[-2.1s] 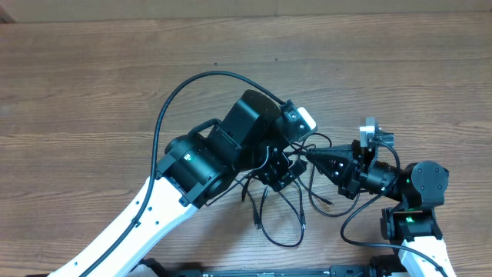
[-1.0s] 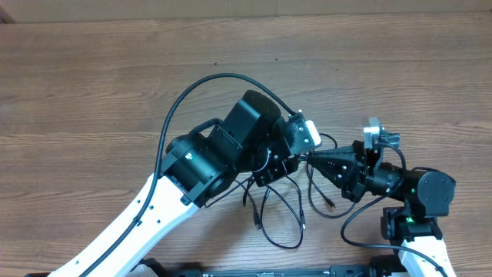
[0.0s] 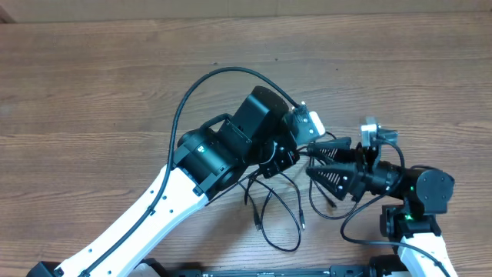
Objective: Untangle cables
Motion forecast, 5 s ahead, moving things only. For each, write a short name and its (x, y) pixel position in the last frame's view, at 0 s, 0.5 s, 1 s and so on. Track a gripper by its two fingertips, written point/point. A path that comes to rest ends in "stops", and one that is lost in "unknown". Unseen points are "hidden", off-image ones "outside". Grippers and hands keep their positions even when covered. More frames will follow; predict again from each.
short black USB cable: (307, 174) (304, 168) (296, 139) (298, 148) (301, 156) (302, 158) (303, 157) (306, 157) (310, 158) (311, 158) (308, 154)
black cable with silver plugs: (275, 186) (274, 184) (274, 183) (280, 186) (286, 188) (288, 189) (288, 189) (290, 191) stops
long thin black USB cable: (270, 198) (269, 195) (248, 192) (257, 201) (267, 210) (269, 212) (270, 212) (272, 214) (274, 217) stops
robot's left gripper: (295, 141)/(295, 141) (281, 132)/(281, 132) (277, 121)/(277, 121) (294, 139)/(294, 140) (300, 143)/(300, 143) (303, 145)/(303, 145) (309, 143)/(309, 143) (313, 144)/(313, 145) (316, 149)/(316, 149) (327, 144)/(327, 145) (322, 128)/(322, 128)
robot's right gripper: (308, 167)/(308, 147) (314, 151)/(317, 134) (332, 139)/(337, 125) (343, 118)/(352, 110) (347, 112)/(358, 107) (345, 121)/(351, 109) (338, 138)/(342, 117) (335, 150)/(340, 121) (335, 144)/(342, 115) (329, 149)/(335, 118) (328, 151)/(332, 122)

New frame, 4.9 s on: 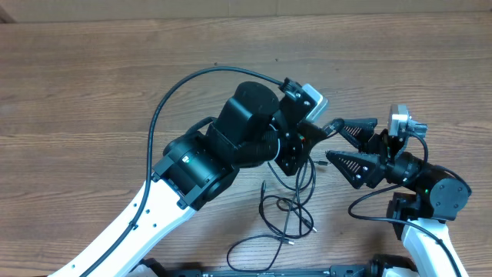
short black USB cable: (307, 156) (308, 149) (309, 146) (260, 145) (265, 155) stops
black cable with silver plugs: (291, 194) (286, 187) (277, 175) (259, 176) (248, 177) stops
long thin black USB cable: (275, 219) (266, 213) (248, 205) (234, 200) (229, 199) stops
robot's left gripper: (323, 134)/(323, 134) (320, 110)/(320, 110) (311, 97)/(311, 97) (236, 74)/(268, 83) (200, 105)/(244, 120) (206, 142)/(249, 148) (216, 164)/(253, 167) (217, 173)/(254, 176) (215, 189)/(251, 192) (217, 185)/(251, 185) (219, 189)/(242, 187)
robot's right gripper: (329, 150)/(333, 122) (326, 157)/(328, 127) (325, 160)/(327, 128) (332, 152)/(335, 124) (331, 152)/(334, 125) (330, 155)/(332, 128) (330, 154)/(331, 129) (333, 152)/(335, 129) stops

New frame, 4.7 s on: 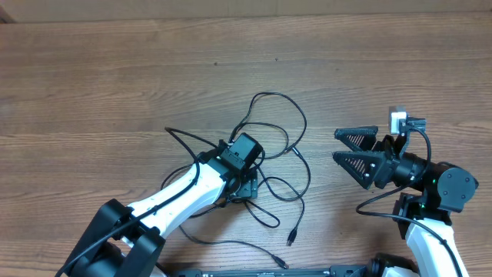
short black USB cable: (265, 155) (266, 154) (269, 152) (265, 132) (204, 100) (221, 105) (272, 130) (303, 157) (323, 164) (329, 157) (320, 144)
long thin black USB cable: (229, 199) (230, 198) (231, 196) (230, 189) (212, 176) (217, 180) (237, 190) (260, 195) (273, 196) (276, 193) (274, 185)
robot's left gripper: (217, 187)/(248, 187) (225, 187)/(238, 186) (230, 185)/(231, 185) (239, 138)/(239, 138) (169, 67)/(169, 67) (195, 73)/(196, 73) (276, 102)/(276, 102) (328, 142)/(328, 142) (351, 154)/(351, 154) (363, 164)/(363, 164) (326, 122)/(326, 122)
robot's right gripper: (335, 152)/(337, 130) (335, 152)/(337, 131) (335, 152)/(337, 131) (335, 152)/(336, 131) (334, 155)/(335, 133) (334, 155)/(335, 134) (334, 152)/(335, 134) (335, 148)/(335, 133) (334, 137)/(337, 134) (347, 128)/(362, 142) (343, 132)/(361, 141)

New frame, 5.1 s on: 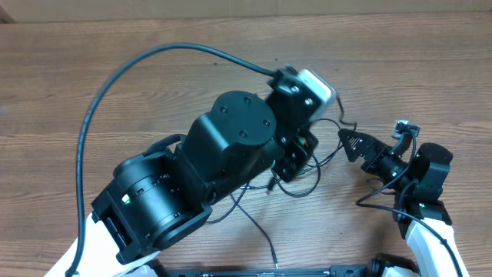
short black USB cable: (318, 138) (311, 111) (316, 142) (315, 165) (337, 163) (361, 147) (393, 113) (417, 90) (415, 110) (422, 126) (445, 136)
long thin black USB cable: (272, 182) (271, 173) (271, 182) (275, 192) (280, 192) (285, 184) (287, 178) (288, 174) stops
robot's left gripper: (316, 111)/(316, 111) (274, 75)/(274, 75) (302, 112)/(303, 112) (316, 147)/(316, 147) (346, 156)/(346, 156) (336, 128)/(353, 186) (329, 125)/(347, 182) (327, 122)/(346, 179) (288, 95)/(326, 139) (270, 86)/(315, 122) (248, 72)/(295, 104)
robot's right gripper: (341, 132)/(359, 139) (327, 151)/(339, 130) (333, 159)/(344, 121) (339, 149)/(353, 111) (347, 129)/(347, 128) (356, 106)/(356, 106) (429, 49)/(429, 49) (445, 48)/(445, 48) (442, 54)/(442, 54) (448, 75)/(448, 75) outside

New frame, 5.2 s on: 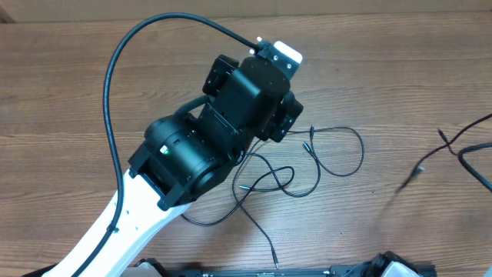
short black USB cable: (454, 140) (446, 117) (430, 46) (414, 54) (431, 74) (434, 78) (434, 78) (434, 78) (434, 78) (434, 75) (434, 70)
robot's right gripper: outside outside outside (456, 0)/(456, 0) outside (450, 46)/(478, 66) (396, 82)/(430, 100) (375, 120)/(404, 140) (378, 116)/(407, 135) (382, 106)/(411, 126) (389, 92)/(416, 112)

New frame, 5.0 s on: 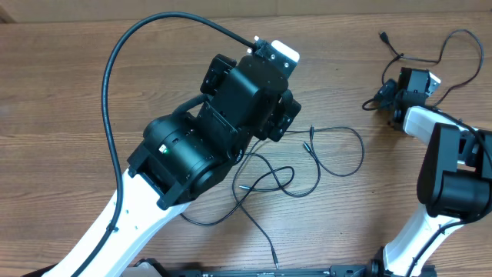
long thin black USB cable: (288, 172) (288, 172) (288, 172) (288, 172) (288, 172) (288, 172) (288, 172) (288, 172) (288, 172) (297, 169) (307, 167)
robot's right gripper: (389, 92)/(416, 112) (415, 87)/(441, 109) (421, 89)/(444, 111) (418, 67)/(445, 89) (328, 113)/(356, 128) (279, 128)/(307, 145) (262, 131)/(289, 154) (262, 123)/(288, 144) (266, 138)/(272, 142) (282, 144)/(282, 144) (318, 87)/(318, 87)

